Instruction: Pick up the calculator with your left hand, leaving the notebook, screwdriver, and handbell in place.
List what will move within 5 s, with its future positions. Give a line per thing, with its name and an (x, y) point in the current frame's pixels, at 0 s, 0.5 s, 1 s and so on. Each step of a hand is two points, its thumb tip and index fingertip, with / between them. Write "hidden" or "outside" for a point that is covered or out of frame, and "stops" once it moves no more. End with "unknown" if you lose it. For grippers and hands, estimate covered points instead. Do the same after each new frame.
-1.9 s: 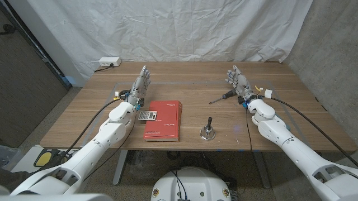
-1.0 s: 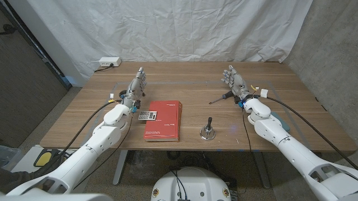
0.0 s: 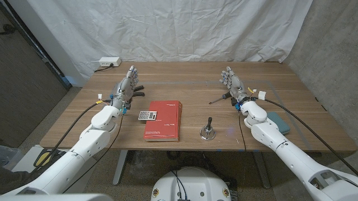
left hand: (133, 71)/(133, 66) (129, 73)/(127, 69) (126, 75)/(123, 71) (125, 78)/(122, 75) (122, 80)/(120, 77) (120, 82)/(119, 78) (117, 83)/(116, 79) (114, 84)/(113, 80) (112, 85)/(111, 81) (109, 87)/(108, 84) (108, 90)/(106, 86)
right hand: (230, 73)/(228, 67) (231, 72)/(229, 66) (231, 71)/(230, 64) (231, 70)/(230, 64) (232, 70)/(231, 63) (234, 69)/(233, 62) stops

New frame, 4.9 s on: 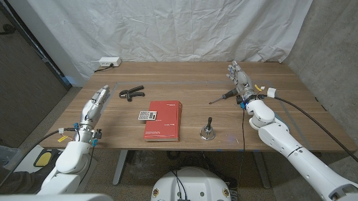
left hand: (108, 89)/(107, 85) (107, 93)/(105, 87) (106, 96)/(103, 89) (110, 99)/(101, 89) (113, 101)/(99, 89) (116, 104)/(97, 89) (119, 106)/(100, 89) (121, 108)/(102, 90) (125, 111)/(107, 90) (129, 115)/(115, 92) (130, 119)/(120, 95)

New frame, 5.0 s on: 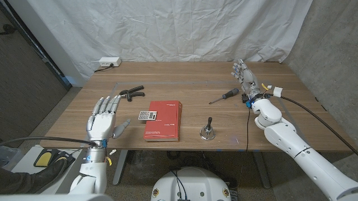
left hand: (130, 119)/(120, 95) (134, 123)/(127, 99) (138, 124)/(133, 103) (142, 125)/(136, 106) (144, 124)/(140, 106) (145, 122)/(143, 104) (145, 121)/(145, 106) (144, 119)/(146, 108) (144, 118)/(146, 110) (143, 117)/(146, 111) (141, 116)/(145, 110)

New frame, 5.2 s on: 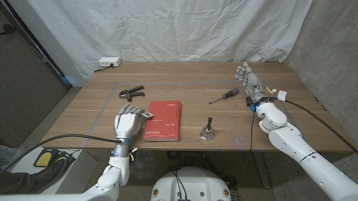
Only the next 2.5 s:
small white calculator: (145, 113) (144, 111) (143, 108) (141, 106) (140, 102) (139, 96)
left hand: (140, 116)/(144, 110) (139, 113)/(143, 107) (138, 110)/(142, 104) (136, 107)/(140, 102) (135, 103)/(139, 98) (134, 97)/(138, 92)

